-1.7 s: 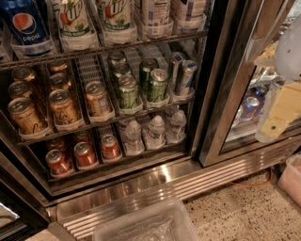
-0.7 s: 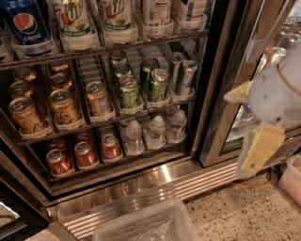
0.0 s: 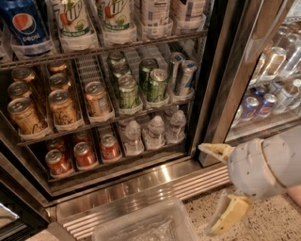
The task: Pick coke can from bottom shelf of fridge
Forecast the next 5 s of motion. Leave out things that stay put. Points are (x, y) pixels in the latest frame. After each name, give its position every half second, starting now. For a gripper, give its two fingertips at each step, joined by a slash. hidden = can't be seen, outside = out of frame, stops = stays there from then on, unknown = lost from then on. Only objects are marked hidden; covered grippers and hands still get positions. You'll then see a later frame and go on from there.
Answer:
robot gripper with yellow fingers: (209, 234)/(199, 147) (181, 239)/(175, 156) (159, 239)/(159, 154) (144, 239)/(153, 149) (135, 238)/(156, 153) (134, 223)/(160, 150) (129, 214)/(157, 151) (125, 212)/(153, 153) (120, 214)/(149, 156) (108, 218)/(139, 160) (93, 222)/(125, 164)

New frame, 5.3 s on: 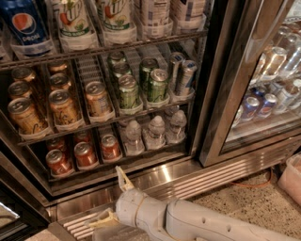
robot gripper with yellow fingers: (85, 224)/(117, 167) (79, 225)/(112, 169) (75, 219)/(111, 168) (73, 213)/(109, 165) (71, 208)/(106, 164) (69, 201)/(101, 163) (69, 194)/(96, 165) (71, 192)/(98, 164) (73, 189)/(100, 162) (73, 185)/(101, 159) (73, 181)/(100, 156)

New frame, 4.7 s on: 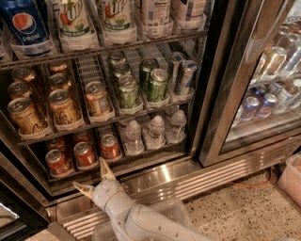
robot gripper with yellow fingers: (73, 183)/(101, 158) (73, 181)/(100, 156) (73, 178)/(100, 153) (70, 188)/(105, 151) (69, 181)/(103, 150) (64, 179)/(94, 150) (63, 176)/(91, 150) (65, 171)/(92, 149) (73, 162)/(94, 147) (72, 161)/(94, 146) (71, 160)/(93, 145)

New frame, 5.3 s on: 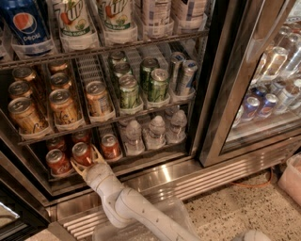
red coke can: (83, 154) (81, 152) (79, 146) (80, 154) (79, 166) (78, 169) (79, 175) (76, 199) (77, 226) (76, 239) (81, 238)
red coke can: (82, 140) (81, 140) (81, 140) (83, 146) (85, 154) stops
robot gripper with yellow fingers: (71, 159)/(92, 145) (71, 157)/(90, 142) (69, 153)/(87, 137) (68, 160)/(88, 143) (65, 175)/(89, 157) (64, 178)/(88, 159) (65, 184)/(89, 165) (60, 207)/(86, 185) (60, 236)/(87, 210) (62, 239)/(85, 227) (66, 239)/(90, 225)

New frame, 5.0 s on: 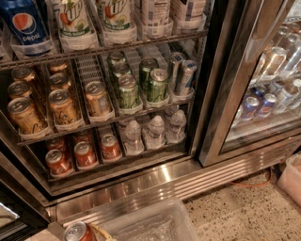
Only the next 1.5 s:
red coke can: (81, 238) (101, 220) (115, 197) (122, 182)
robot gripper with yellow fingers: (66, 239)/(90, 225) (86, 229)/(108, 205) (100, 205)/(123, 185) (108, 189)/(132, 171)

